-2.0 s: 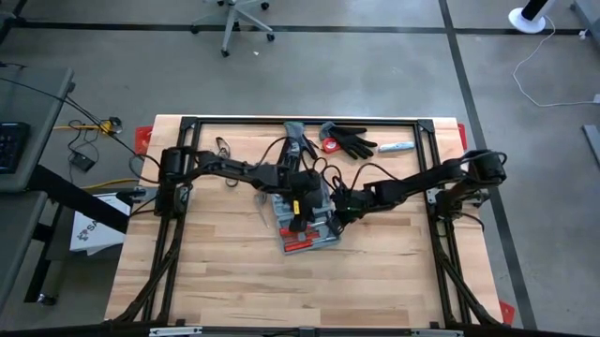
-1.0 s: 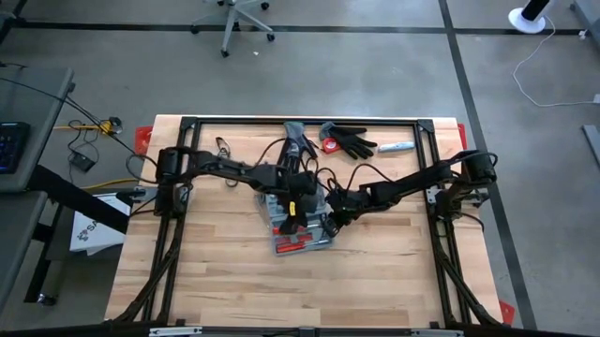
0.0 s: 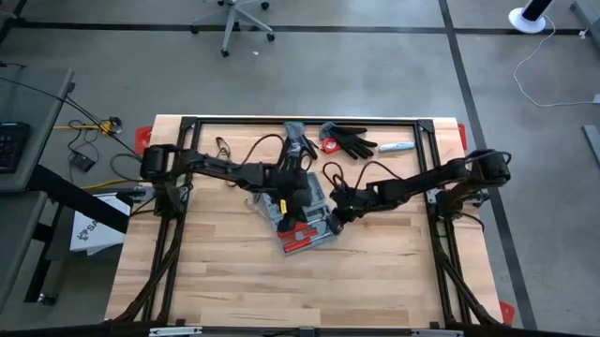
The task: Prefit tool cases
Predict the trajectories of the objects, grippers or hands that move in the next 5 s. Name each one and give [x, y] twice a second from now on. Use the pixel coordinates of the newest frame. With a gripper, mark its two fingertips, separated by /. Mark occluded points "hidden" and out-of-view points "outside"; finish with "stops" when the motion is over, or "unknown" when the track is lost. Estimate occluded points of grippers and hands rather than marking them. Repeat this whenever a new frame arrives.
robot's left gripper: [306, 222]/[306, 222] [309, 243]/[309, 243] [306, 248]/[306, 248] [307, 240]/[307, 240] [315, 225]/[315, 225] [319, 194]/[319, 194] [297, 162]/[297, 162] [267, 190]/[267, 190] [268, 192]/[268, 192] [262, 204]/[262, 204] [271, 200]/[271, 200]
robot's right gripper: [327, 219]/[327, 219] [331, 232]/[331, 232] [331, 237]/[331, 237] [330, 231]/[330, 231] [330, 227]/[330, 227] [338, 209]/[338, 209] [338, 171]/[338, 171] [333, 192]/[333, 192] [332, 206]/[332, 206] [332, 208]/[332, 208] [333, 211]/[333, 211]

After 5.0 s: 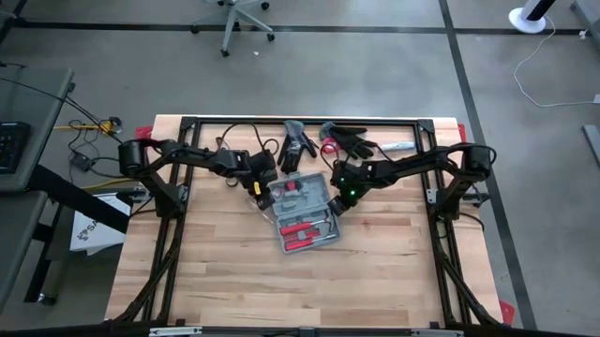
open gray tool case: [306, 213] [306, 213] [306, 213] [306, 212] [309, 208] [309, 206] [317, 204] stops
clear tester screwdriver: [261, 211] [261, 211] [261, 211] [261, 211] hidden [255, 208] [246, 210] [238, 213] hidden hidden hidden
robot's left gripper: [271, 200]/[271, 200] [259, 200]/[259, 200] [254, 198]/[252, 205] [257, 201]/[253, 209] [256, 208]/[256, 211] [260, 208]/[260, 209] [277, 194]/[277, 194] [249, 203]/[249, 204] [234, 207]/[239, 215] [231, 216]/[232, 217] [240, 218]/[241, 219]
robot's right gripper: [333, 211]/[333, 211] [342, 196]/[342, 196] [344, 194]/[344, 194] [344, 193]/[344, 193] [344, 196]/[344, 196] [347, 204]/[347, 204] [358, 192]/[358, 192] stops

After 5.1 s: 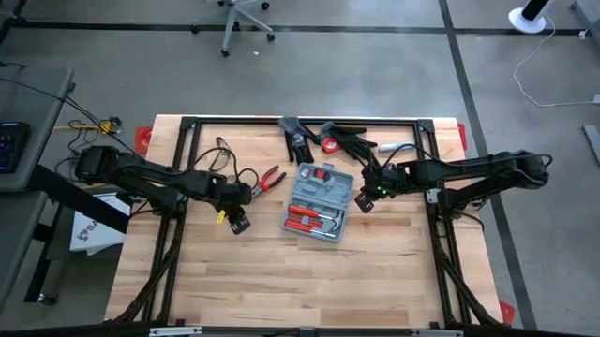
clear tester screwdriver: hidden [276, 201] [308, 198] [313, 203] [313, 203] [314, 204] [315, 207] [316, 203] stops
robot's left gripper: [243, 218]/[243, 219] [279, 201]/[279, 202] [306, 201]/[306, 202] [306, 201]/[305, 203] [306, 200]/[305, 203] [307, 201]/[305, 205] [307, 202]/[306, 206] [307, 197]/[306, 204] [308, 186]/[307, 193] [287, 189]/[287, 192] [283, 205]/[283, 207]
robot's right gripper: [362, 190]/[362, 190] [361, 189]/[361, 189] [361, 187]/[361, 187] [360, 187]/[360, 187] [361, 186]/[361, 186] [361, 186]/[361, 186] [361, 185]/[361, 185] [361, 185]/[361, 185] [359, 186]/[359, 186] [322, 203]/[322, 203] [316, 201]/[316, 201]

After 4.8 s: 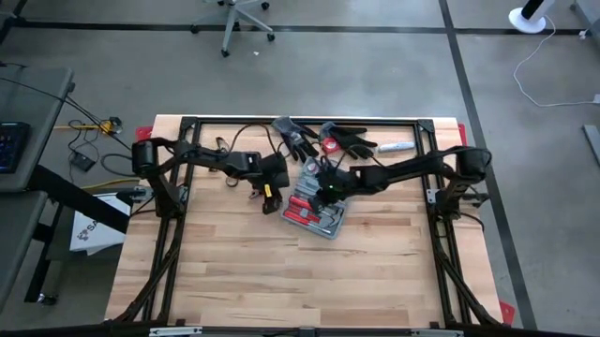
open gray tool case: [318, 198] [319, 202] [321, 206] [322, 208] [322, 208] [322, 208] [319, 208] [315, 208] [311, 212] [308, 216] [307, 217]
clear tester screwdriver: [312, 200] [312, 204] [313, 208] [313, 210] [313, 210] [314, 210] [310, 209] [305, 210] [302, 215] [298, 221] [298, 221]
robot's left gripper: [281, 199]/[282, 200] [286, 209]/[285, 211] [295, 198]/[295, 200] [303, 207]/[302, 209] [306, 211]/[305, 212] [302, 215]/[301, 217] [302, 207]/[302, 209] [302, 187]/[302, 189] [289, 202]/[288, 204] [285, 206]/[284, 207] [283, 173]/[283, 175]
robot's right gripper: [313, 200]/[313, 200] [317, 208]/[317, 208] [317, 211]/[317, 211] [324, 214]/[324, 214] [328, 213]/[328, 213] [331, 217]/[331, 217] [331, 214]/[331, 214] [334, 206]/[334, 206] [330, 210]/[330, 210] [328, 214]/[328, 214] [324, 211]/[324, 211]

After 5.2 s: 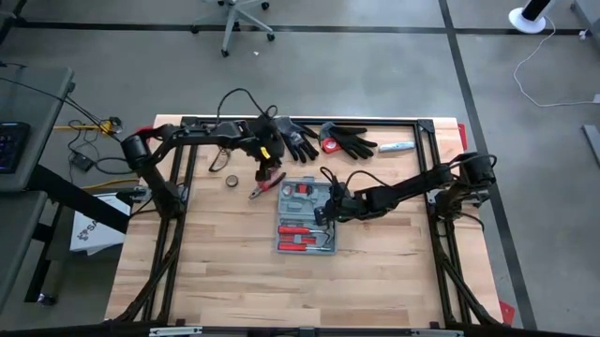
red-handled pliers: [267, 183] [267, 183] [267, 183] [266, 180] [265, 178] [263, 175] [259, 175] [256, 178] [255, 183] stops
robot's left gripper: [281, 165]/[281, 167] [268, 168]/[268, 170] [251, 176]/[252, 178] [259, 168]/[259, 168] [273, 175]/[273, 175] [260, 172]/[260, 172] [249, 164]/[249, 164] [258, 142]/[258, 144] [246, 174]/[246, 174] [247, 172]/[247, 172] [247, 182]/[252, 186]

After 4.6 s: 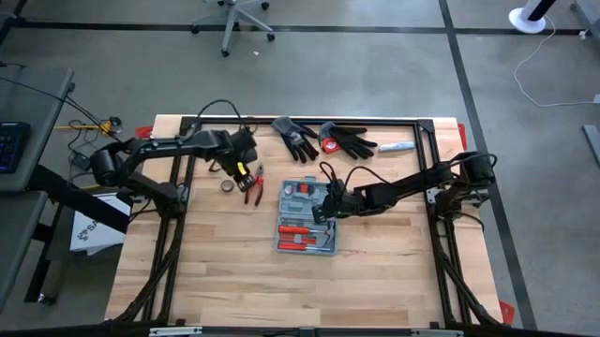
red-handled pliers: [255, 185] [257, 185] [261, 185] [264, 184] [261, 177] [266, 178] [269, 180] [268, 180] [270, 182] [275, 182] [283, 183]
robot's left gripper: [247, 177]/[247, 178] [245, 182]/[250, 187] [252, 183]/[258, 187] [255, 185]/[260, 189] [249, 173]/[255, 177] [254, 173]/[260, 177] [260, 177]/[265, 182] [257, 182]/[262, 188] [256, 183]/[257, 184] [259, 179]/[259, 180] [275, 178]/[276, 180]
robot's right gripper: [320, 207]/[320, 207] [320, 207]/[320, 207] [320, 207]/[320, 207] [320, 207]/[320, 207] [321, 207]/[321, 207] [321, 207]/[321, 207] [323, 207]/[323, 207] [324, 207]/[324, 207] [321, 201]/[321, 201] [326, 181]/[326, 181] [339, 165]/[339, 165]

